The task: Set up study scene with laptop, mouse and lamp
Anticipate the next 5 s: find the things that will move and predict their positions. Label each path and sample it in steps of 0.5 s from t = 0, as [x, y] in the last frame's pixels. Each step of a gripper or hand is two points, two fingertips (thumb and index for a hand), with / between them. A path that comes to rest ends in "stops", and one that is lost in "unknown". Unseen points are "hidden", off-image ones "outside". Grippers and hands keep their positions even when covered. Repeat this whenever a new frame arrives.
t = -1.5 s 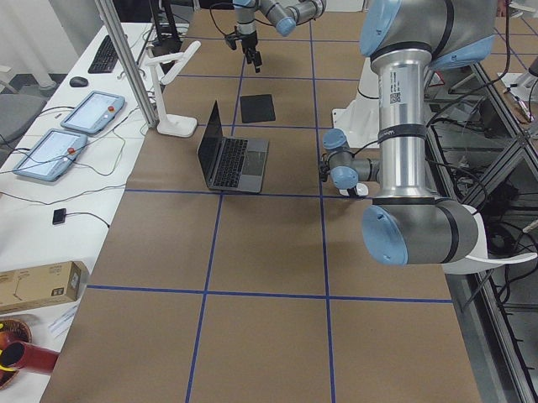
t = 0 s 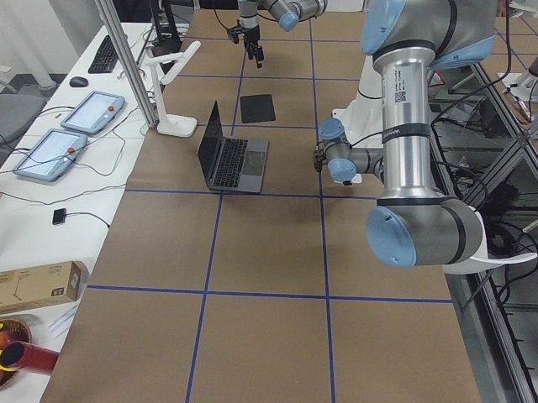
white computer mouse: [349, 178] [325, 157] [301, 137] [281, 119] [271, 109] [263, 109] [255, 109] [251, 110] [250, 111] [250, 115] [250, 118]
robot's left gripper: [349, 184]/[348, 171] [323, 163]/[323, 150] [296, 140]/[296, 127] [282, 125]/[283, 113] [272, 114]/[272, 103] [260, 110]/[261, 100] [255, 113]/[255, 103] [253, 117]/[253, 107] [253, 117]/[253, 107] [253, 116]/[253, 105] [252, 114]/[252, 100]
robot's right gripper: [260, 67]/[252, 59] [258, 63]/[251, 55] [257, 60]/[250, 52] [257, 58]/[251, 50] [257, 57]/[251, 49] [256, 55]/[251, 47] stops

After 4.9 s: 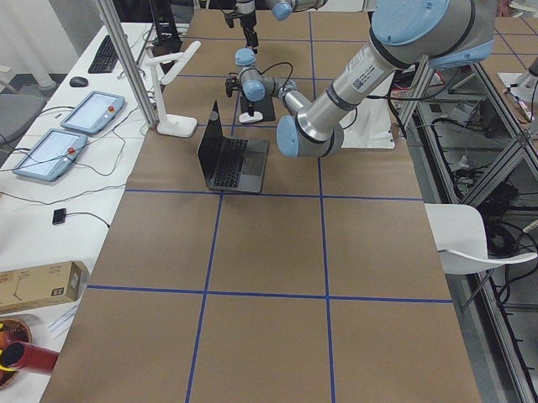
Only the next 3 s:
person's hand: outside outside outside outside [68, 65]/[75, 69] [75, 72]/[81, 76] [79, 77]/[86, 81]
robot's left gripper: [252, 116]/[252, 102] [255, 111]/[255, 96] [258, 123]/[260, 108] [252, 156]/[256, 139] [238, 205]/[246, 185] [242, 252]/[250, 226] [249, 262]/[256, 235]
robot's right gripper: [256, 53]/[250, 45] [246, 43]/[241, 34] [240, 27]/[239, 17] [245, 9]/[246, 1] [252, 3]/outside stops

